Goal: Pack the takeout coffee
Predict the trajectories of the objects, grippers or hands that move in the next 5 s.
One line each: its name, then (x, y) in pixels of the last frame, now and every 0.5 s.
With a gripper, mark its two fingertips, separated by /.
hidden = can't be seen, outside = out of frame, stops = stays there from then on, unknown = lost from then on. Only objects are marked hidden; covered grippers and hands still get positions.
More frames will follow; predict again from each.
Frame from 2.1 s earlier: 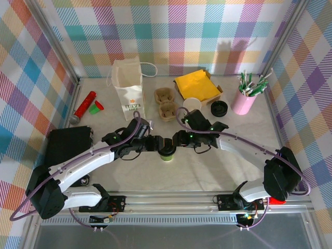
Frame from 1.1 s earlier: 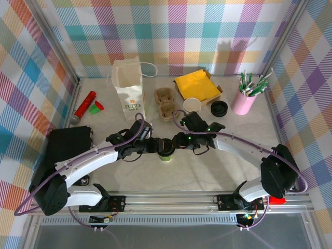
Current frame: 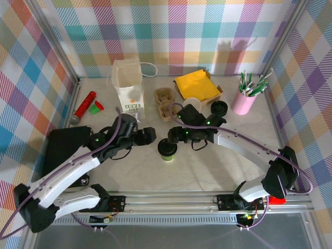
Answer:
green coffee cup with black lid: (167, 150) (167, 150) (167, 150) (167, 150) (168, 150) (180, 145) (207, 135) (232, 126) (237, 123) stops
robot's left gripper: (140, 134)/(153, 133) (117, 139)/(131, 135) (116, 140)/(130, 136) (116, 140)/(130, 136) (116, 140)/(130, 136) (116, 140)/(131, 136) (114, 141)/(129, 137) (114, 142)/(129, 138) (113, 142)/(128, 138) (113, 142)/(128, 138) (124, 137)/(138, 134)
robot's right gripper: (171, 138)/(185, 138) (160, 146)/(178, 141) (159, 149)/(176, 144) (160, 149)/(175, 144) (161, 149)/(175, 144) (173, 144)/(187, 140) (205, 131)/(219, 131) (225, 121)/(240, 124) (233, 117)/(248, 121) (233, 112)/(249, 118) (229, 104)/(245, 110)

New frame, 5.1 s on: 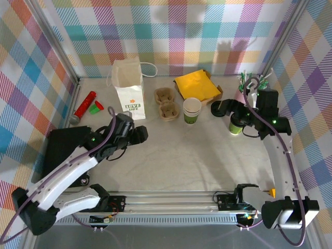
robot's left gripper: (131, 135)/(144, 132) (153, 124)/(164, 122) (156, 119)/(165, 117) (157, 116)/(164, 114) (158, 115)/(163, 113) (159, 114)/(162, 113) (159, 114)/(162, 113) (160, 113)/(162, 112) (160, 111)/(161, 111) (157, 115)/(159, 115) (159, 114)/(159, 114)
robot's right gripper: (222, 106)/(236, 112) (195, 133)/(205, 135) (190, 143)/(201, 142) (188, 144)/(200, 142) (188, 144)/(200, 142) stops

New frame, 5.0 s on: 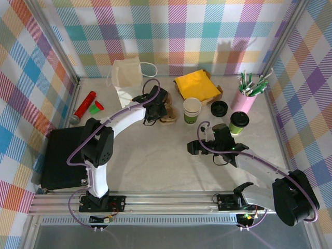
brown pulp cup carrier: (163, 105) (165, 100) (164, 102) (161, 128) (160, 139) (160, 139) (160, 139) (161, 139) (163, 141) (171, 149) (174, 154)
robot's left gripper: (159, 114)/(159, 114) (160, 107)/(160, 107) (152, 106)/(152, 106) (143, 136)/(143, 136) (142, 143)/(142, 143) (142, 143)/(142, 143) (142, 143)/(142, 143) (143, 143)/(143, 143) (140, 140)/(144, 141) (119, 107)/(128, 106) (106, 86)/(115, 82)
robot's right gripper: (188, 146)/(199, 144) (191, 139)/(203, 136) (194, 130)/(205, 125) (167, 139)/(178, 127) (157, 139)/(168, 124) (157, 140)/(166, 128) (158, 142)/(166, 131) (157, 143)/(164, 132) (160, 143)/(166, 135) (167, 150)/(173, 142) (170, 156)/(176, 149)

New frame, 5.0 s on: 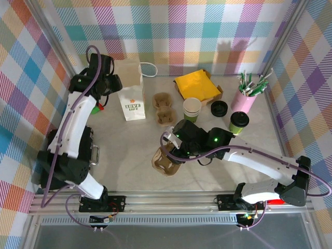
brown pulp cup carrier: (174, 154) (177, 156) (180, 156) (184, 155) (189, 157) (191, 166) stops
white printed paper bag: (130, 89) (130, 89) (131, 96) (134, 105) (138, 118) (154, 136) (157, 137) (153, 135) (148, 134) (144, 133) (144, 133)
robot's left gripper: (106, 87)/(115, 84) (109, 82)/(118, 79) (115, 85)/(116, 85) (115, 92)/(115, 92) (120, 112)/(120, 112) (134, 130)/(134, 130) (140, 133)/(141, 133) (138, 130)/(138, 130) (130, 129)/(130, 129) stops
robot's right gripper: (170, 156)/(175, 148) (172, 156)/(177, 149) (173, 157)/(179, 149) (175, 157)/(181, 149) (184, 154)/(190, 145) (195, 150)/(203, 143) (202, 145)/(211, 137) (200, 148)/(208, 141) (189, 164)/(200, 155) (187, 166)/(198, 159) (187, 168)/(196, 162)

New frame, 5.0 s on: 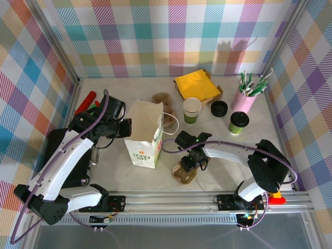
brown pulp cup carrier: (191, 164) (191, 164) (195, 155) (203, 144) (200, 131) (182, 128) (168, 128) (170, 126) (171, 127) (172, 130) (173, 132)
white printed paper bag: (144, 133) (145, 133) (145, 133) (149, 134) (156, 137) (163, 138) (166, 140) (167, 140) (168, 140) (169, 140) (171, 140)
robot's left gripper: (128, 130)/(128, 130) (128, 130)/(128, 130) (128, 131)/(128, 131) (131, 131)/(131, 131) (140, 132)/(140, 132) (149, 132)/(149, 132) (150, 134)/(150, 134) (150, 134)/(150, 134) (151, 135)/(151, 135) (150, 135)/(152, 135) (150, 131)/(153, 132)
robot's right gripper: (187, 168)/(195, 162) (189, 167)/(195, 163) (192, 159)/(198, 155) (203, 144)/(210, 139) (201, 128)/(208, 123) (176, 128)/(182, 123) (165, 127)/(171, 123) (168, 127)/(173, 124) (168, 126)/(173, 124) (170, 130)/(175, 127) (175, 133)/(179, 129)

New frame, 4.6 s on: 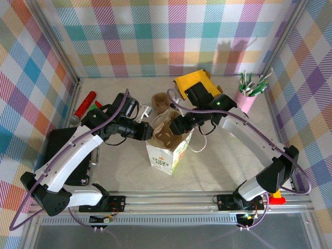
brown pulp cup carrier: (172, 131) (174, 133) (172, 137) (171, 141) (171, 143) (171, 146) (170, 148) stops
robot's left gripper: (150, 134)/(152, 134) (150, 131)/(154, 132) (153, 132)/(153, 132) (152, 133)/(153, 133) (152, 133)/(152, 133) (151, 132)/(151, 132) (151, 131)/(151, 131) (150, 131)/(150, 131) (150, 131)/(150, 131) (150, 131)/(151, 131) (146, 120)/(153, 122)
robot's right gripper: (171, 130)/(176, 127) (175, 133)/(180, 129) (174, 135)/(178, 130) (173, 139)/(177, 134) (174, 143)/(177, 137) (173, 143)/(177, 137) (173, 146)/(177, 140) (170, 146)/(176, 136) (167, 139)/(175, 127) (167, 127)/(180, 115) (185, 118)/(203, 117)

